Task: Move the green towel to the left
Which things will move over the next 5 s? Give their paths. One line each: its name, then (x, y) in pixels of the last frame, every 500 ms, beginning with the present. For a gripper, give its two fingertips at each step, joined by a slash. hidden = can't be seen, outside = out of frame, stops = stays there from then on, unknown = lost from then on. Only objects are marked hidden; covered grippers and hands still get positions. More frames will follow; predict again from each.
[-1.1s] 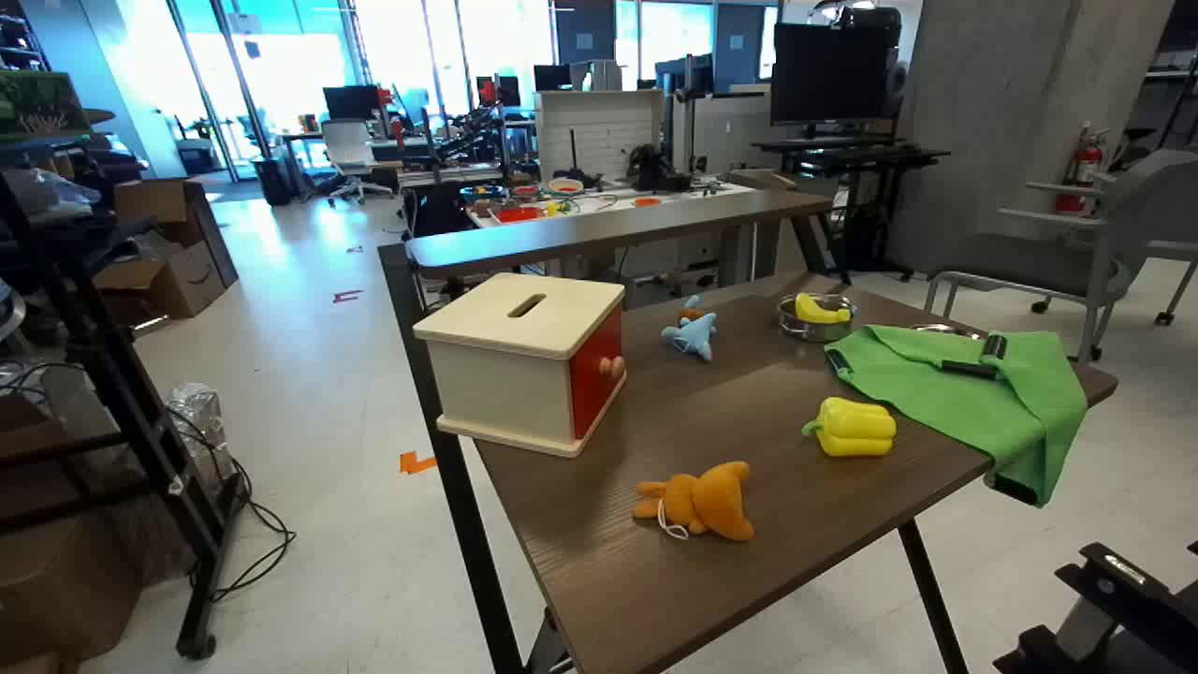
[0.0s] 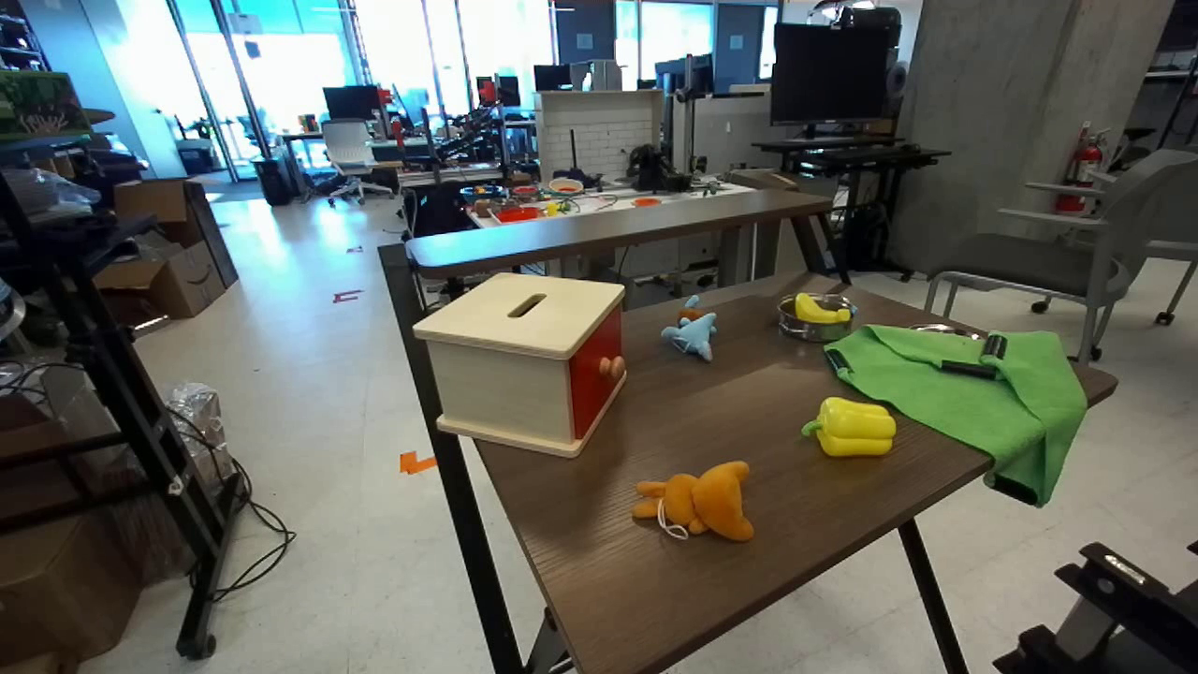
green towel: (973, 393) (973, 393) (973, 393) (973, 393) (973, 393) (973, 393) (973, 393) (971, 394) (962, 397) (931, 399) (916, 396)
gripper: outside outside outside outside (1090, 176)/(990, 182) (1010, 273)/(921, 280) (1020, 329)/(932, 339) (1021, 370)/(935, 382) (996, 375)/(913, 389) (945, 373)/(867, 391) (900, 359)/(827, 376)

